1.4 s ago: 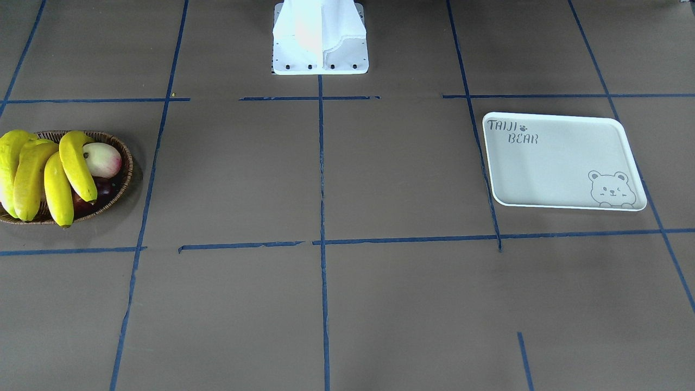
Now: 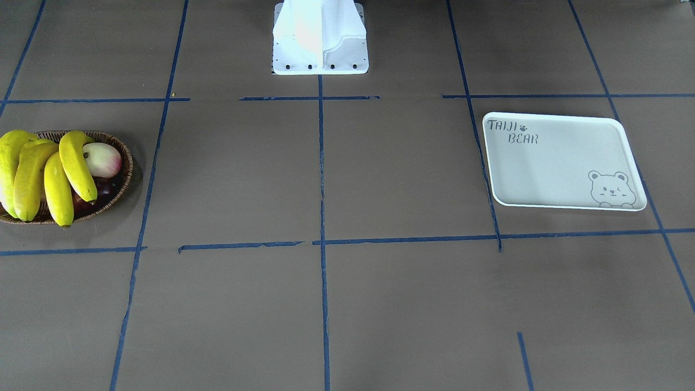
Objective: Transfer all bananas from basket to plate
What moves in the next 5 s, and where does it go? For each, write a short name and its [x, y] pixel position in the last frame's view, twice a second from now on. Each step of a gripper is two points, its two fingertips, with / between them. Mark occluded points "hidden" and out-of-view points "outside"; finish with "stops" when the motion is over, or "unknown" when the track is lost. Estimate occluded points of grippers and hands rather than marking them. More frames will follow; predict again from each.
robot's right gripper: outside outside outside outside outside outside [26, 134]/outside [65, 132]/[23, 147] [82, 134]/[44, 149] [86, 137]/[52, 150] [84, 140]/[57, 150]

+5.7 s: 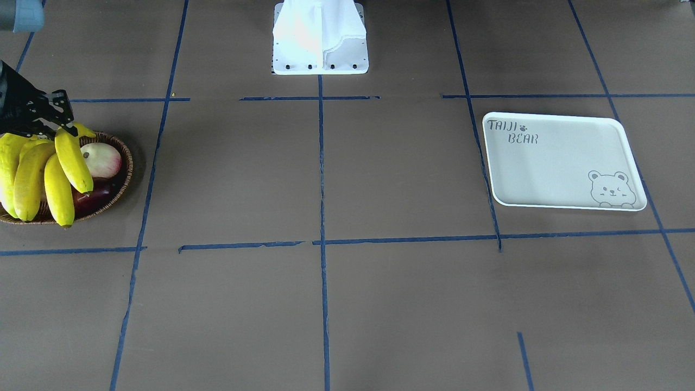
small yellow banana: [73, 157] [130, 160] [187, 163] [240, 162] [275, 145] [310, 128] [321, 123] [321, 123] [325, 124] [347, 134] [384, 142]
robot's left gripper: outside outside [690, 160]/[659, 157] [561, 185]/[537, 187] [437, 166]/[419, 172] [363, 137]/[338, 137] [324, 132]/[298, 129] [315, 136]/[301, 134] [315, 138]/[304, 137] [329, 148]/[320, 147] [412, 177]/[404, 178]
robot's right gripper: [75, 133]/[61, 139] [57, 109]/[45, 116] [188, 142]/[174, 147] [289, 123]/[276, 129] [320, 106]/[308, 113] [330, 99]/[318, 106] [333, 95]/[322, 103] [331, 96]/[320, 103] [334, 91]/[316, 103] [337, 78]/[304, 101] [323, 78]/[290, 102]

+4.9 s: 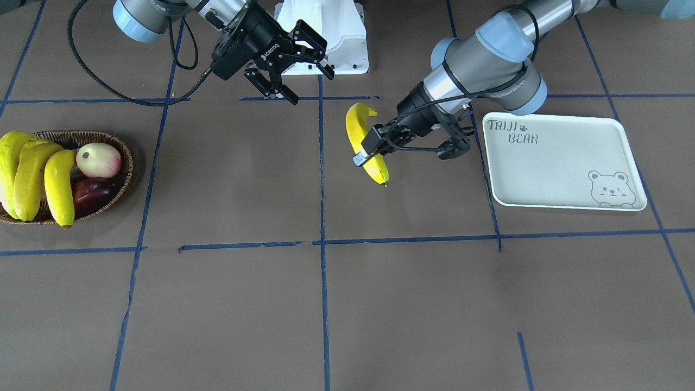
small yellow banana: [364, 141] [459, 145] [555, 148] [604, 153] [605, 159] stops
robot's left gripper: [386, 170]/[378, 171] [527, 185]/[519, 186] [593, 169]/[583, 170] [608, 169]/[598, 170] [617, 170]/[599, 170] [634, 168]/[603, 168] [644, 159]/[619, 157] [603, 162]/[578, 161] [560, 171]/[533, 171] stops
robot's right gripper: [328, 77]/[295, 101] [284, 97]/[248, 116] [238, 120]/[198, 136] [227, 126]/[186, 140] [224, 127]/[183, 141] [166, 130]/[124, 144] [66, 111]/[24, 121] [32, 120]/outside [16, 134]/outside [22, 141]/outside [27, 144]/outside

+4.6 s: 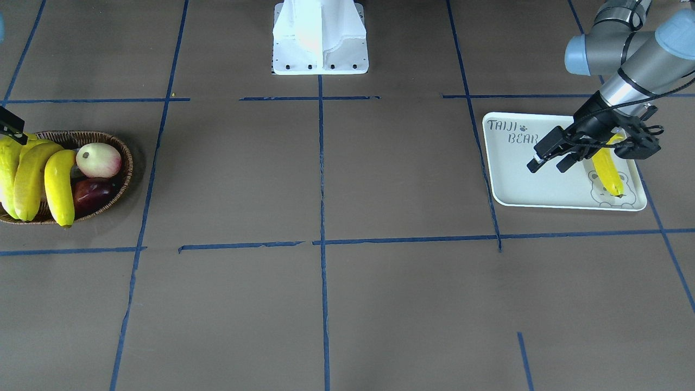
greenish-yellow banana: [11, 168] [8, 157] [5, 146] [19, 139] [103, 152] [188, 165] [310, 140] [329, 131] [340, 125] stops
robot's left gripper: [557, 171]/[530, 171] [557, 171]/[529, 171] [558, 170]/[531, 170] [558, 169]/[532, 169] [549, 170]/[522, 170] [484, 173]/[460, 178] [428, 170]/[407, 178] [374, 150]/[349, 154] [354, 141]/[329, 143] [342, 143]/[323, 144] [341, 149]/[330, 149]
robot's right gripper: [24, 142]/outside [26, 145]/outside [20, 152]/[4, 154] outside [30, 143]/[14, 148] [215, 137]/[200, 143] [324, 106]/[311, 114] [346, 97]/[334, 105] [348, 94]/[336, 102] stops

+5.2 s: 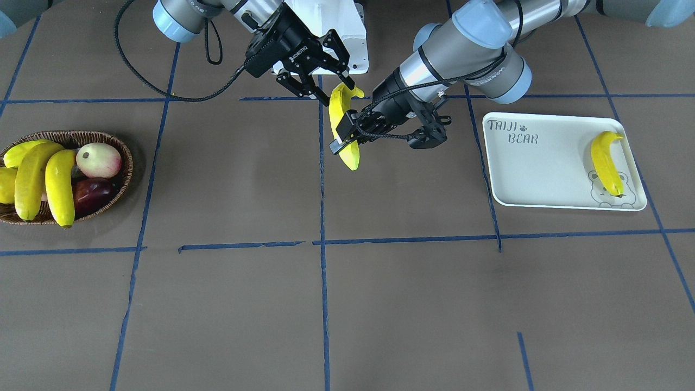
greenish-yellow banana: [344, 126] [376, 140] [433, 146] [507, 146] [575, 147] [580, 157] stops
robot's left gripper: [342, 150]/[331, 151] [358, 161]/[348, 161] [455, 183]/[445, 183] [555, 176]/[544, 176] [580, 170]/[569, 171] [597, 174]/[575, 177] [600, 170]/[568, 173] [615, 166]/[585, 167] [611, 171]/[581, 171] [608, 171]/[577, 171] [606, 171]/[575, 171]
robot's right gripper: [353, 87]/[331, 102] [348, 73]/[314, 97] [317, 64]/[284, 88] [256, 86]/[217, 101] [219, 102]/[177, 115] [207, 108]/[165, 119] [173, 115]/[130, 125] [80, 117]/[33, 128] [45, 130]/outside [53, 145]/[11, 154] [51, 150]/[12, 158]

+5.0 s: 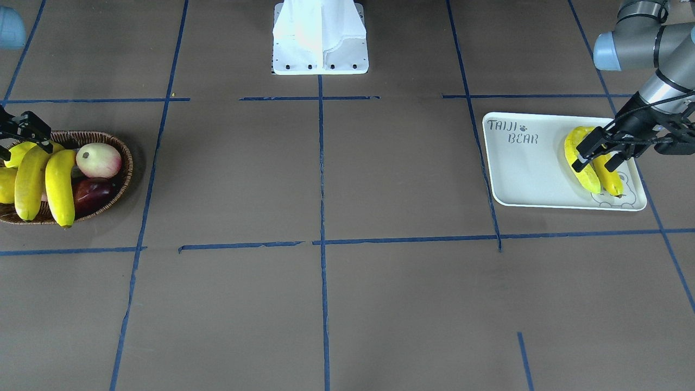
large yellow banana: [30, 178] [29, 179] [28, 180] [27, 180] [27, 180] [27, 180] [24, 180] [16, 179] [24, 173] [42, 163] [160, 153]
robot's left gripper: [605, 171]/[575, 171] [603, 170]/[572, 170] [603, 172]/[573, 172] [603, 172]/[573, 173] [604, 173]/[573, 173] [603, 173]/[573, 173] [603, 173]/[572, 173] [600, 173]/[569, 173] [598, 174]/[567, 174] [568, 180]/[539, 180] [505, 174]/[484, 174]
robot's right gripper: [51, 150]/[12, 158] [46, 153]/[15, 159] [42, 155]/[21, 159] [42, 156]/[20, 159] [43, 155]/[18, 160] [44, 156]/[18, 160] [43, 156]/[19, 160] [36, 156]/[18, 160] outside [63, 133]/[48, 140] [201, 133]/[186, 140]

